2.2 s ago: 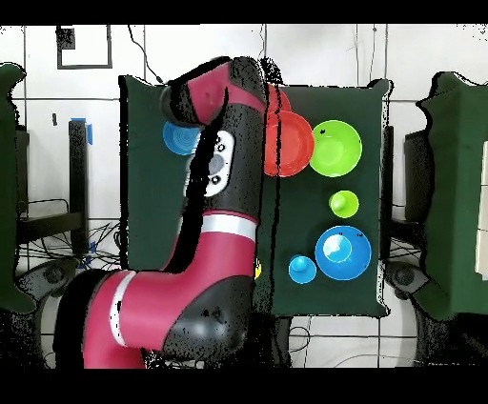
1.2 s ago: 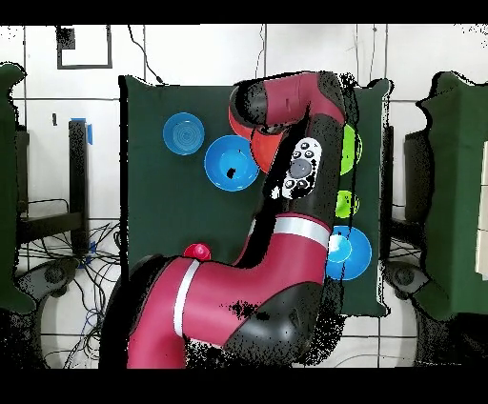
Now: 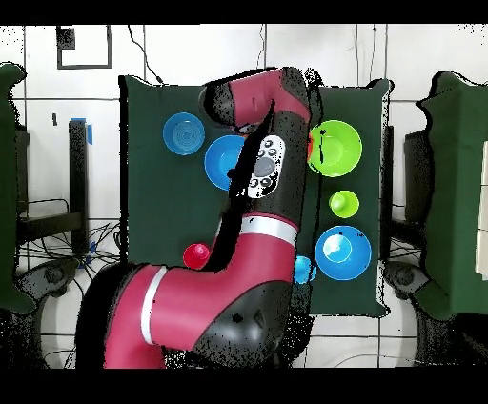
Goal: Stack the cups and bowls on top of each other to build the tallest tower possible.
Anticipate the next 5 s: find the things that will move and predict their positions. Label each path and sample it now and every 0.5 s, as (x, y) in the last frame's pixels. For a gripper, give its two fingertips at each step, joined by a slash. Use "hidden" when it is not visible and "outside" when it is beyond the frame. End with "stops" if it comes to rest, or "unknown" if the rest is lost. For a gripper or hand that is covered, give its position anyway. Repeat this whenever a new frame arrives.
gripper: (282, 108)/(282, 108) (266, 101)/(266, 101) (268, 100)/(268, 100) (263, 105)/(276, 112) (263, 121)/(274, 130) (259, 140)/(269, 150) (256, 142)/(266, 152) (257, 138)/(267, 148) (257, 125)/(268, 134) (260, 106)/(272, 115) (262, 90)/(274, 99)

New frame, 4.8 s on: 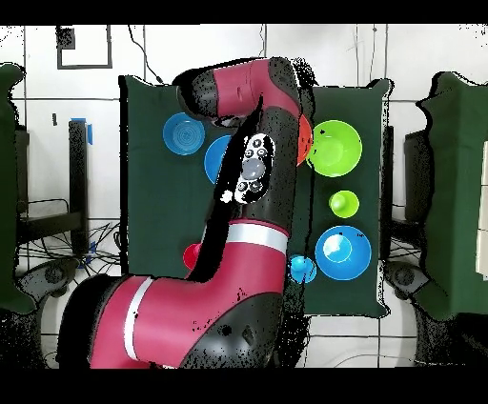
gripper: (261, 99)/(273, 108) (262, 83)/(275, 92) (262, 83)/(275, 92) (262, 95)/(274, 104) (262, 100)/(274, 109) (259, 98)/(271, 107) (252, 94)/(264, 103) (253, 133)/(263, 141) (254, 142)/(263, 149) (253, 139)/(262, 146) (241, 104)/(252, 112)

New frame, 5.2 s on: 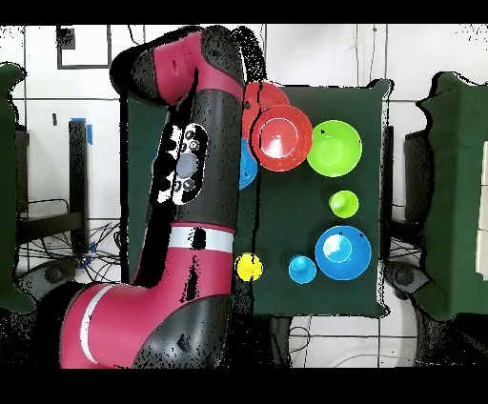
gripper: (237, 93)/(250, 101) (236, 76)/(249, 85) (239, 83)/(252, 91) (244, 88)/(256, 96) (248, 95)/(260, 102) stops

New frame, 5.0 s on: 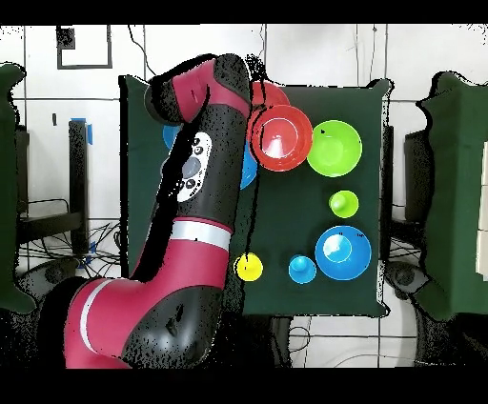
red bowl: (281, 138) (281, 138) (281, 138) (281, 139) (281, 139) (281, 139) (281, 139) (283, 141) (284, 143) (294, 143) (294, 143)
gripper: (250, 97)/(262, 104) (258, 103)/(262, 105) (262, 111)/(262, 111) (262, 112)/(262, 112) (257, 109)/(269, 115) (258, 109)/(270, 116) (261, 110)/(272, 117) (265, 114)/(276, 120) (267, 116)/(277, 122) (272, 122)/(272, 122) (272, 122)/(272, 122)

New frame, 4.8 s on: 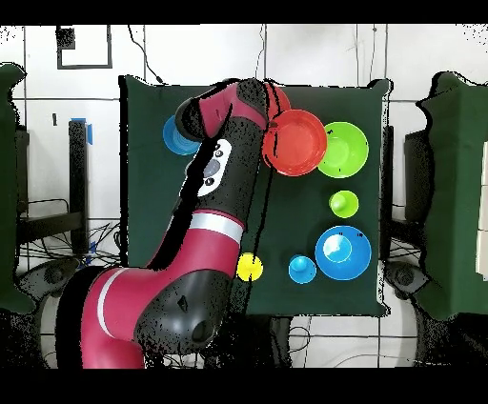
red bowl: (294, 143) (294, 143) (294, 145) (294, 147) (292, 146) (282, 148) (273, 148) (266, 151) (261, 153) (255, 156) (244, 160)
gripper: (272, 122)/(272, 122) (273, 122)/(273, 122) (274, 123)/(274, 123) (276, 122)/(276, 122) (274, 120)/(274, 120) (264, 123)/(264, 123) (255, 122)/(255, 122) (247, 124)/(247, 124) (244, 127)/(244, 127) (241, 126)/(241, 126) (232, 132)/(232, 132)

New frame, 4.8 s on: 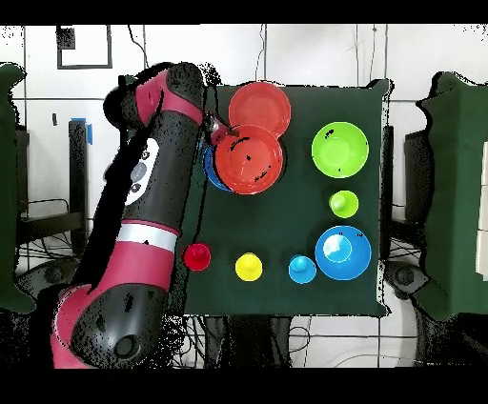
red bowl: (249, 159) (238, 162) (230, 157) (229, 152) (232, 147) (235, 141) (241, 145) (247, 152) (249, 154) (249, 155) (236, 157)
gripper: (236, 130)/(236, 130) (226, 133)/(226, 133) (216, 129)/(216, 129) (218, 122)/(218, 122) (219, 119)/(219, 119) (220, 111)/(220, 111) (227, 118)/(227, 118) (233, 127)/(233, 127) (234, 128)/(234, 128) (234, 128)/(234, 128) (222, 130)/(222, 130)

